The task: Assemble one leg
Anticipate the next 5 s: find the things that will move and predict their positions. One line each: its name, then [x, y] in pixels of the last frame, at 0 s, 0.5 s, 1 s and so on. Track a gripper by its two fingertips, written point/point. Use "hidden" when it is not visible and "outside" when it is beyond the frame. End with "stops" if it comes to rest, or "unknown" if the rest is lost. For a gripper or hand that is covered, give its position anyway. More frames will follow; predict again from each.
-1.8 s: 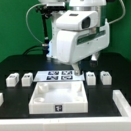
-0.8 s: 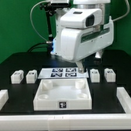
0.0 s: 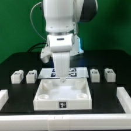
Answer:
white square tabletop: [63, 94] [63, 94] [63, 95] [63, 95] [79, 100] [89, 102] [95, 103] stops
gripper: [63, 82]/[62, 73] [62, 87]/[62, 79] [62, 83]/[62, 82] [62, 83]/[62, 82] [78, 88]/[78, 87] [89, 91]/[89, 90] [89, 93]/[89, 88] [90, 95]/[88, 86] [89, 94]/[88, 84] [98, 76]/[106, 69] [106, 73]/[122, 68]

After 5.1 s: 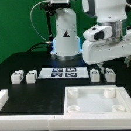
white table leg with tags: [110, 75] [110, 75] [110, 75] [110, 75] [110, 74] [110, 71] [110, 68] [109, 62] [108, 64] [108, 58] [117, 67]
gripper: [106, 73]/[123, 68] [108, 72]/[127, 70] [104, 73]/[122, 72] [104, 74]/[121, 72] [105, 75]/[122, 73] [109, 75]/[118, 74] [109, 74]/[117, 74] [105, 60]/[113, 59] [101, 60]/[110, 57] [101, 52]/[111, 51] [117, 64]/[128, 63]

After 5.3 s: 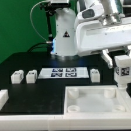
white table leg with tags: [123, 72] [122, 79] [121, 85] [120, 91] [119, 94] [118, 96] [118, 96] [119, 96] [120, 96] [120, 95] [119, 96]
gripper: [115, 67]/[126, 65] [111, 74]/[122, 73] [112, 84]/[122, 82] [112, 86]/[123, 84] [109, 88]/[126, 86] [105, 89]/[129, 85] [105, 89]/[129, 85] [113, 90]/outside [112, 92]/outside [115, 90]/[128, 89] [112, 91]/[121, 93]

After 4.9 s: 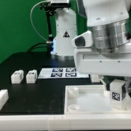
gripper: [111, 91]/[123, 93] [116, 90]/[122, 94] [110, 90]/outside [104, 96]/[130, 91] [112, 94]/[124, 93] [113, 91]/[122, 94] [119, 90]/[121, 96] [112, 90]/outside [107, 95]/outside [114, 93]/[127, 94] [115, 93]/[123, 96]

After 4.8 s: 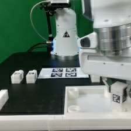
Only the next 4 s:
gripper: [114, 93]/[125, 95] [119, 92]/[124, 97] [112, 92]/outside [108, 95]/outside [113, 96]/[128, 93] [113, 94]/[125, 95] [116, 92]/[121, 96] [119, 92]/[120, 97] [121, 88]/[120, 101]

